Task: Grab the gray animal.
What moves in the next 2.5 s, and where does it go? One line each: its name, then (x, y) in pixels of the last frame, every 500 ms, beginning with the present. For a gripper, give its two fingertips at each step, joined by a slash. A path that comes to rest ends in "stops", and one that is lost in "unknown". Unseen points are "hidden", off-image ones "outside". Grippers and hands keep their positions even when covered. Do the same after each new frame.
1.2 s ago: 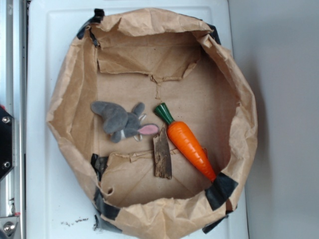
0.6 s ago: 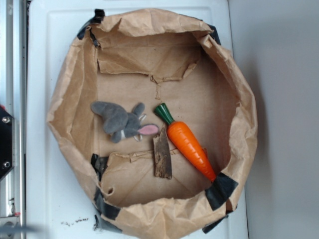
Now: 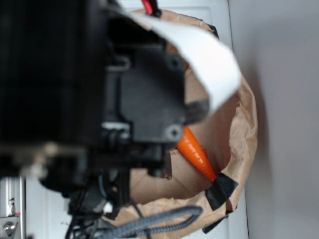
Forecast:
gray plush rabbit: hidden hidden hidden (123, 122) (123, 122) (115, 119)
black robot gripper: (90, 50)/(90, 184) (103, 75)/(102, 183) (125, 94)/(122, 169) (139, 84)/(135, 148) (138, 87)/(132, 145) (128, 99)/(124, 131)

